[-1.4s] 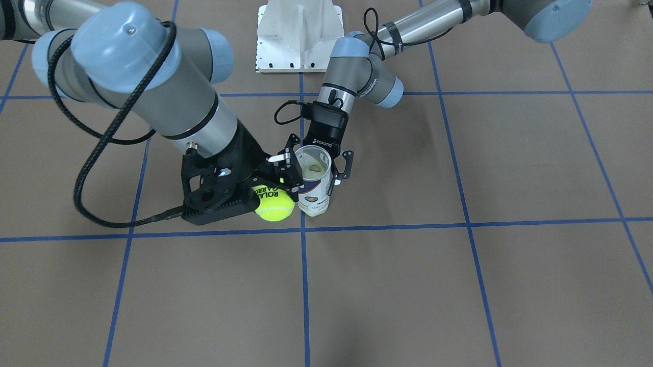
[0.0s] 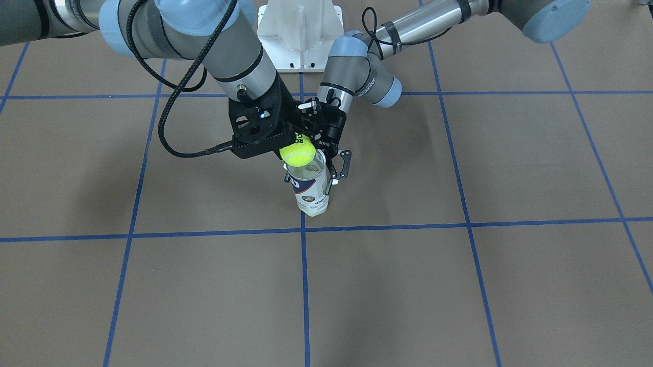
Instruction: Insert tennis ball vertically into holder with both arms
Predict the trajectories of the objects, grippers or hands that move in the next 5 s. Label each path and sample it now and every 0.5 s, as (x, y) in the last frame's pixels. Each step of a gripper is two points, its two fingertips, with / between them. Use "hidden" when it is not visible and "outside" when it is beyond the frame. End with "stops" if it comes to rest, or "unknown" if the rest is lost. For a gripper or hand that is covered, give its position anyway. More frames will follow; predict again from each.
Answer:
yellow tennis ball: (297, 151) (300, 149) (303, 148) (305, 162) (307, 177) stops
robot's left gripper: (325, 194)/(288, 182) (325, 194)/(288, 182) (326, 194)/(289, 182) (325, 194)/(289, 182) (325, 194)/(288, 182) (323, 192)/(287, 180) (324, 190)/(288, 177) (336, 180)/(301, 166) (359, 157)/(326, 143) (404, 152)/(370, 138) (487, 165)/(447, 154)
robot's right gripper: (318, 148)/(286, 157) (321, 144)/(290, 153) (322, 146)/(291, 155) (327, 142)/(284, 155) (330, 140)/(287, 154) (330, 142)/(284, 156) (317, 149)/(269, 163) (299, 149)/(246, 166) (260, 154)/(206, 169) (128, 201)/(73, 215) (14, 224)/outside

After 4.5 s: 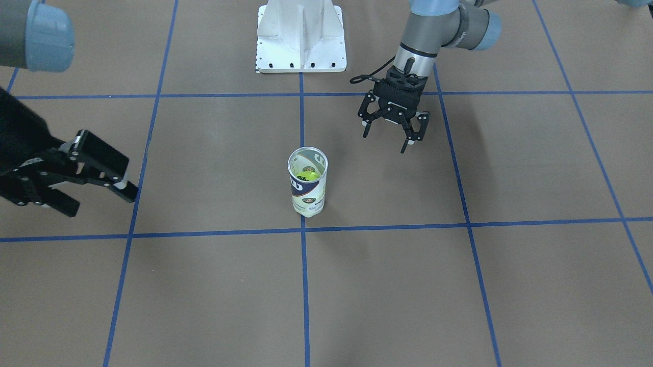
robot's left gripper: (400, 151)/(367, 137) (482, 165)/(442, 154) (595, 169)/(548, 156) outside/(628, 161) outside/(648, 152) outside outside outside stops
robot's right gripper: (136, 198)/(81, 212) (19, 225)/outside outside outside outside outside outside outside outside stops

